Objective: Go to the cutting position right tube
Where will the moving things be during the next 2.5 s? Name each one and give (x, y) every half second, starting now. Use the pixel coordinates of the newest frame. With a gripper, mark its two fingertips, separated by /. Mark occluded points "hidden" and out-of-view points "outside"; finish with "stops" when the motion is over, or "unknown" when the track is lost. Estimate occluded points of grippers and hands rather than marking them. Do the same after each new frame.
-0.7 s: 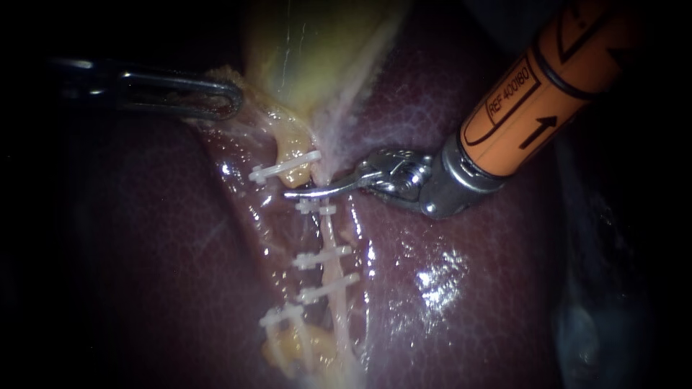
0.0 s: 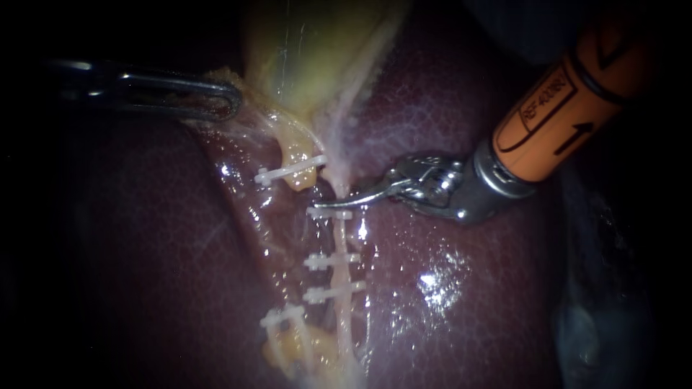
pale pink tube with white clips: (342, 265) (338, 266) (336, 266) (331, 266) stops
right gripper: (314, 204)/(316, 205) (314, 247)/(316, 248) (295, 255)/(300, 263) (269, 226)/(281, 255) (259, 222)/(277, 251) (253, 219)/(275, 249)

